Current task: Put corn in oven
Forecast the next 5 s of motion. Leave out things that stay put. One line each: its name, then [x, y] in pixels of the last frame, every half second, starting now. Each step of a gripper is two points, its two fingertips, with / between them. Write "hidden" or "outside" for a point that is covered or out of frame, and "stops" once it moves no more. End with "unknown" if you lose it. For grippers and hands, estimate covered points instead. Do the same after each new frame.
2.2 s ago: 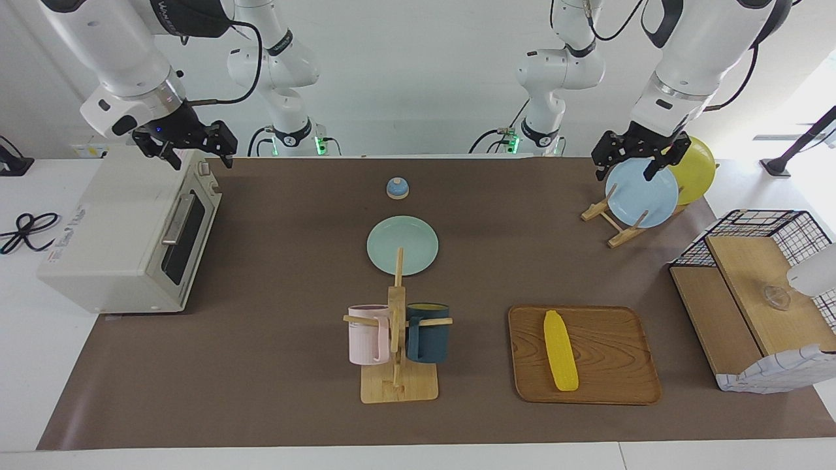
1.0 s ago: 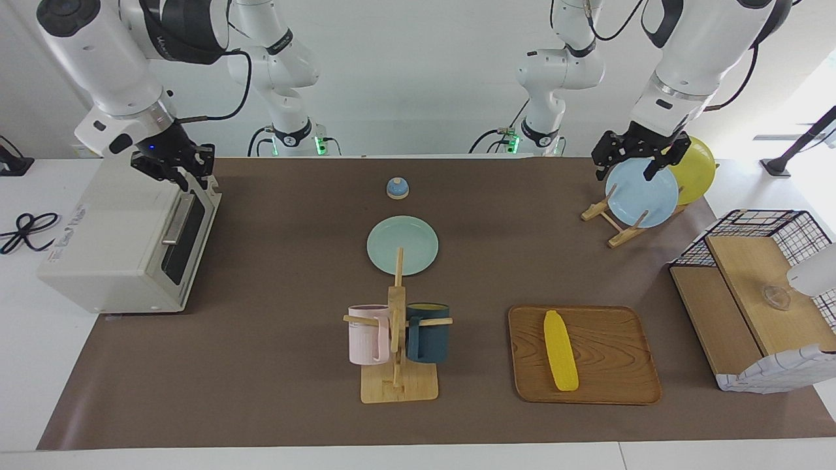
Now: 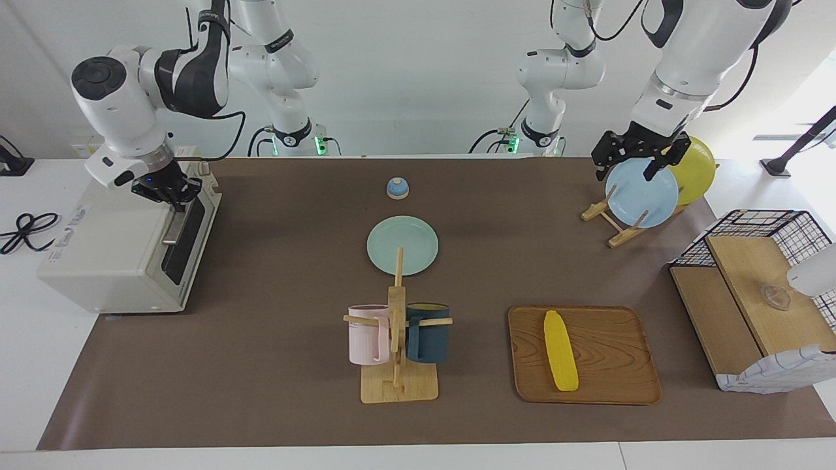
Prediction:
toaster oven door: [189, 239] [189, 239] [192, 239] [204, 239] [215, 242] [223, 248] [227, 253] stops
robot's left gripper: [603, 177]/[647, 176] [602, 177]/[647, 176] [602, 177]/[647, 176] [601, 177]/[645, 176] [601, 177]/[645, 176] [601, 177]/[645, 176] [600, 182]/[645, 181] [581, 278]/[621, 278] [557, 337]/[598, 338] [558, 353]/[599, 356] [545, 357]/[585, 362]
robot's right gripper: [180, 208]/[180, 208] [178, 211]/[179, 211] [187, 213]/[187, 213] [218, 221]/[218, 221] [246, 241]/[247, 241] [257, 249]/[257, 249] [263, 256]/[263, 255] [265, 259]/[265, 259] [279, 259]/[279, 259] [256, 221]/[257, 221] [224, 170]/[225, 170]

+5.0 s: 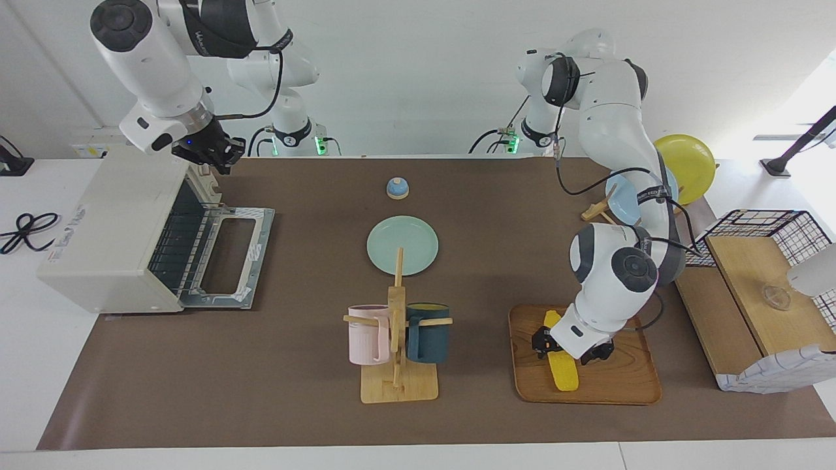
yellow corn cob: [560, 350] [562, 351] [560, 348] [509, 291] [461, 239] [425, 238] [407, 239] stops
robot's left gripper: [545, 357]/[585, 361] [549, 361]/[580, 365] [552, 359]/[576, 361] [528, 299]/[552, 300] [446, 245]/[469, 246] [398, 242]/[419, 245] [394, 248]/[415, 251] [393, 251]/[416, 254] [398, 246]/[432, 250] [473, 228]/[512, 230] [566, 220]/[606, 219]
robot's right gripper: [224, 171]/[225, 171] [201, 170]/[235, 170] [196, 171]/[240, 170] [193, 175]/[237, 175] [188, 176]/[233, 176] [188, 176]/[233, 176] [189, 176]/[234, 176] [189, 176]/[234, 176] [191, 177]/[236, 177] [218, 179]/[263, 178] [334, 177]/[377, 177]

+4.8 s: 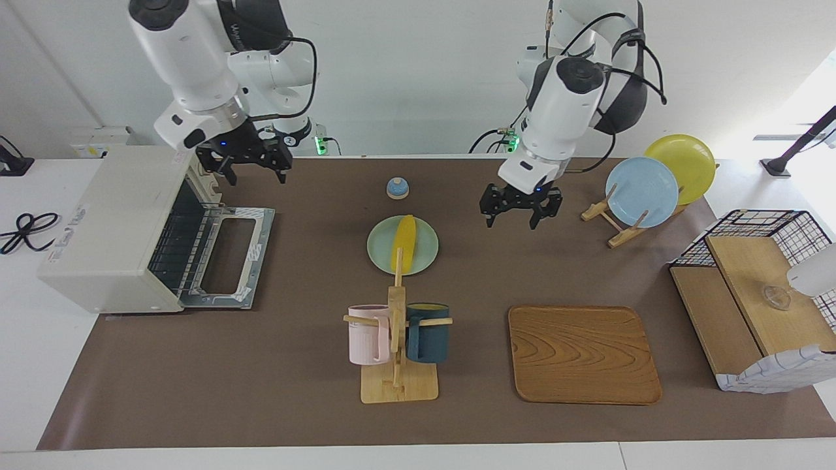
yellow corn cob: [404, 244] [404, 244] [404, 244] [404, 244] [404, 244] [403, 244] [393, 242] [340, 238] [266, 243] [206, 246] [186, 239]
pale green plate: [402, 245] [402, 245] [402, 245] [402, 245] [402, 245] [402, 245] [394, 243] [347, 241] [272, 245] [212, 245] [188, 240]
robot's left gripper: [537, 225]/[577, 224] [593, 207]/[634, 206] [600, 179]/[644, 179] [598, 178]/[641, 179] [597, 184]/[640, 185] [593, 183]/[637, 184] [596, 189]/[639, 190] [607, 190]/[650, 190] stops
robot's right gripper: [296, 179]/[340, 178] [396, 199]/[435, 200] [421, 226]/[447, 225] [428, 237]/[443, 235] [428, 237]/[443, 236] [425, 239]/[434, 238] [422, 238]/[423, 238] [382, 237]/[383, 237] [313, 243]/[314, 244] [248, 243]/[249, 243] [219, 235]/[220, 235]

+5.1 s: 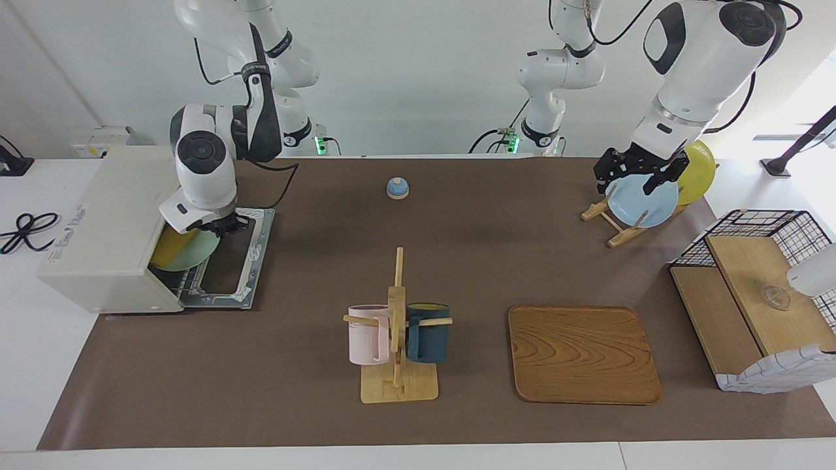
toaster oven door: [230, 257] [230, 257] [230, 257] [230, 257] [230, 257] [230, 257] [230, 257] [228, 254] [216, 245] [196, 239] [189, 239]
pale green plate: [183, 239] [188, 236] [188, 236] [188, 236] [188, 236] [188, 236] [188, 236] [185, 234] [174, 233] [162, 235] hidden
robot's right gripper: [218, 234]/[219, 234] [208, 231]/[234, 234] [221, 235]/[248, 237] [295, 235]/[295, 235] [294, 231]/[294, 231] [281, 229]/[282, 229] [276, 229]/[276, 229] [271, 226]/[272, 226] [250, 212]/[251, 212] [190, 192]/[191, 192] [185, 190]/[185, 190]

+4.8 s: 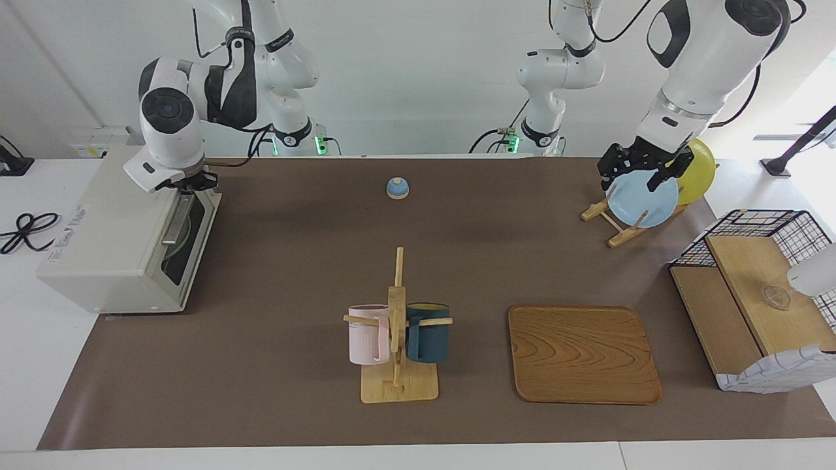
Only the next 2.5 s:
robot's right gripper: [186, 192]/[186, 192] [183, 188]/[184, 188] [189, 165]/[211, 166] [185, 160]/[233, 159] stops

